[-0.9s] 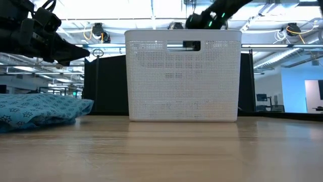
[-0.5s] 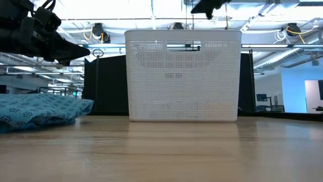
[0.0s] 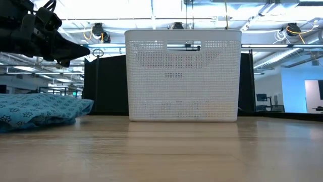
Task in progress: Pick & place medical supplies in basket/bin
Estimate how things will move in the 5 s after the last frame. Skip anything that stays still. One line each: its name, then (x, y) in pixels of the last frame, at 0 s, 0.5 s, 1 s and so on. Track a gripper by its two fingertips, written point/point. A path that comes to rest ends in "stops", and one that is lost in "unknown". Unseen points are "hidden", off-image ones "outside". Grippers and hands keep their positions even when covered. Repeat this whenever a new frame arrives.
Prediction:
robot's left gripper: (89, 51)/(88, 50) (90, 46)/(89, 45) (88, 42)/(87, 42) (82, 31)/(82, 31) (75, 43)/(75, 43) (74, 42)/(73, 42) stops
robot's right gripper: outside outside (252, 17)/(252, 17) (249, 28)/(249, 28) (253, 35)/(253, 35) (253, 32)/(253, 32) stops

